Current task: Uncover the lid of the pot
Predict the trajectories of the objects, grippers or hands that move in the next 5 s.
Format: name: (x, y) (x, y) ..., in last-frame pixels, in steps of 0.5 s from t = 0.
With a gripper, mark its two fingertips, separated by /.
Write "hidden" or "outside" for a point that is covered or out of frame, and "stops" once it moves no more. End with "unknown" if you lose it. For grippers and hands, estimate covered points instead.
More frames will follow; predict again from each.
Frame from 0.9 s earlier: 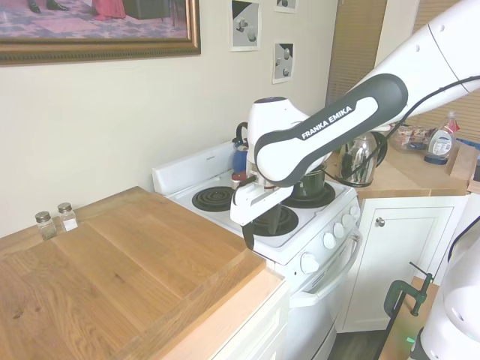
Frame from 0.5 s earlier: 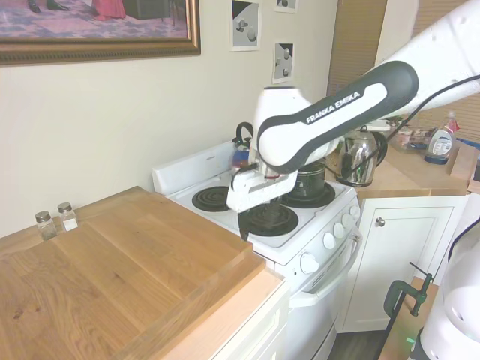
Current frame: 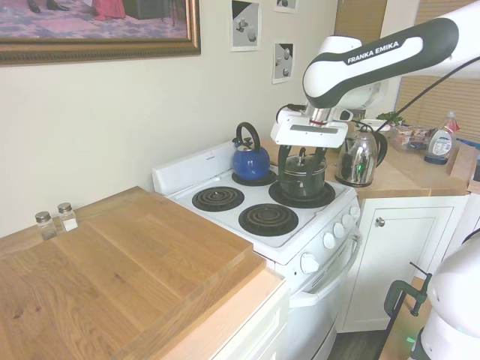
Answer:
glass pot lid: (302, 163) (302, 163) (302, 163) (302, 163) (302, 163) (300, 162) (283, 142) (264, 121) (242, 107) (196, 141) (163, 173)
robot gripper: (281, 174)/(308, 176) (290, 149)/(317, 154) (288, 149)/(313, 152) (292, 157)/(309, 158) (295, 158)/(304, 159) (297, 158)/(302, 158) (279, 136)/(284, 136) (260, 113)/(265, 113) (237, 97)/(243, 97) (191, 132)/(197, 131) (156, 165)/(162, 163)

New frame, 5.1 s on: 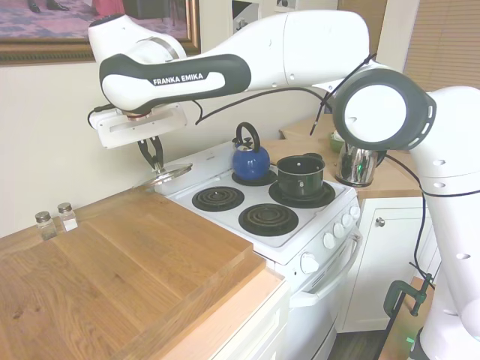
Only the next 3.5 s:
glass pot lid: (163, 177) (161, 198) (158, 215) (154, 220) (151, 222) stops
robot gripper: (155, 169)/(161, 167) (154, 192)/(160, 190) (151, 211)/(157, 209) (152, 217)/(158, 214) (151, 219)/(157, 216) (148, 220)/(154, 217) (144, 221)/(156, 217) (142, 222)/(157, 216)

